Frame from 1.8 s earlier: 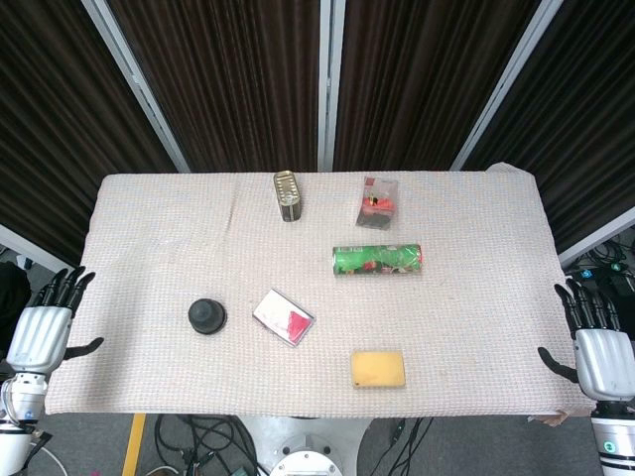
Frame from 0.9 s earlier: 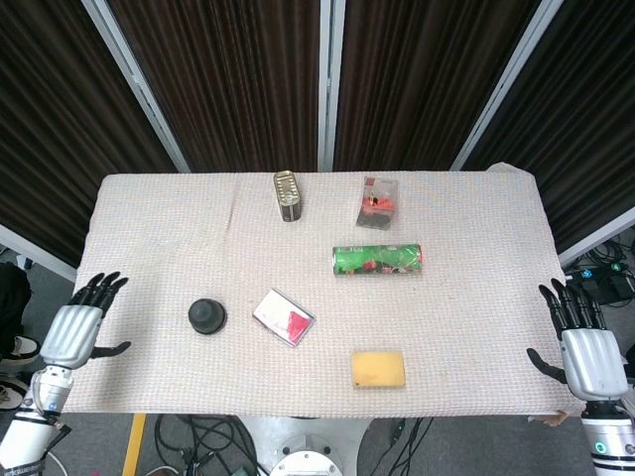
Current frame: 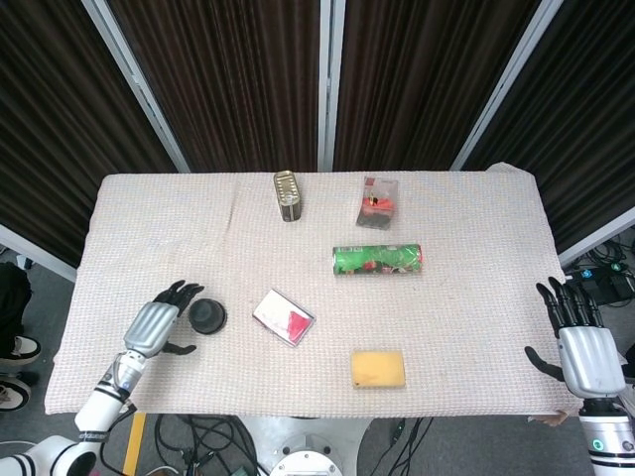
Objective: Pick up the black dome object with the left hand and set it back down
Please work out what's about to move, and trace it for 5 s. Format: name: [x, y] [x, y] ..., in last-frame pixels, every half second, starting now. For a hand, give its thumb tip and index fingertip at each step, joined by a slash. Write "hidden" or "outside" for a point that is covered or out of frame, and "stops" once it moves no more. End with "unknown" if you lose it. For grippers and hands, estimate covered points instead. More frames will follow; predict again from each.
black dome cover: [206, 315] [206, 315] [206, 315] [206, 315] [206, 315] [208, 313] [208, 311] [206, 307] [198, 276] [191, 259] [200, 270]
round black base with dice: [208, 317] [208, 317] [208, 317] [208, 317] [208, 317] [210, 314] [210, 312] [208, 308] [201, 278] [194, 261] [202, 271]
left hand: [195, 347]/[203, 288] [204, 342]/[212, 285] [208, 341]/[215, 284] [208, 338]/[215, 283] [208, 335]/[214, 283] [209, 333]/[215, 282] [210, 331]/[215, 292] [209, 328]/[213, 289] [202, 299]/[205, 257] [195, 283]/[199, 240] [202, 293]/[208, 250]

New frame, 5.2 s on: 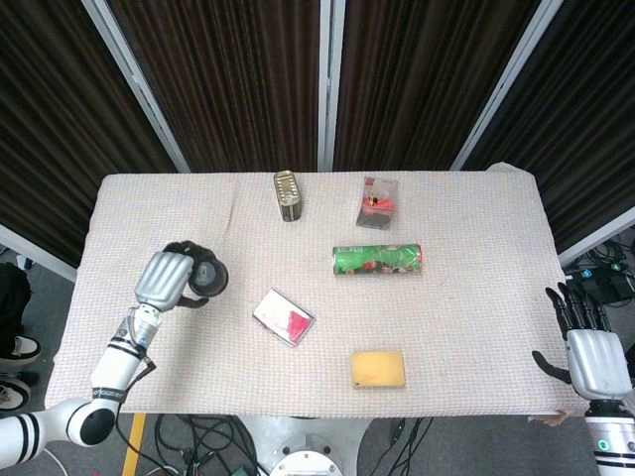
black dome cover: [206, 277] [217, 282] [222, 270] [229, 283] [217, 262] [261, 290] [267, 288] [270, 289] [253, 267] [271, 281] [252, 258]
round black base with dice: [208, 278] [219, 283] [223, 272] [231, 285] [218, 264] [262, 291] [268, 290] [271, 290] [254, 269] [272, 282] [253, 260]
left hand: [208, 298]/[214, 256] [217, 303]/[226, 262] [220, 290]/[230, 250] [228, 304]/[237, 262] [215, 283]/[224, 243] [258, 311]/[271, 270] [264, 309]/[277, 268] [267, 310]/[280, 268] [249, 288]/[262, 247] [265, 301]/[282, 260] [248, 279]/[262, 238]

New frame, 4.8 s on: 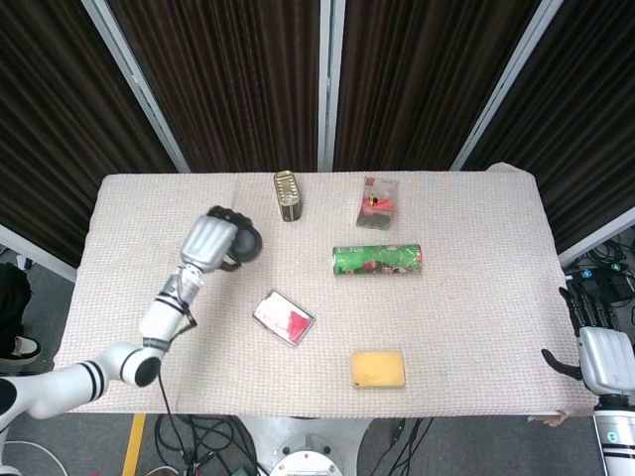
black dome cover: [243, 244] [266, 280] [234, 263] [221, 271] [210, 277] [211, 280] [212, 282] [212, 282] [209, 278] [186, 265] [174, 260]
round black base with dice: [244, 246] [267, 282] [235, 265] [222, 272] [212, 278] [213, 281] stops
left hand: [239, 265]/[252, 224] [261, 299]/[277, 260] [231, 283]/[242, 243] [220, 290]/[228, 251] [210, 296]/[216, 258] [211, 299]/[218, 259] [211, 301]/[221, 259] [209, 300]/[221, 259] [206, 297]/[218, 257] [183, 282]/[193, 241] [169, 274]/[184, 227]

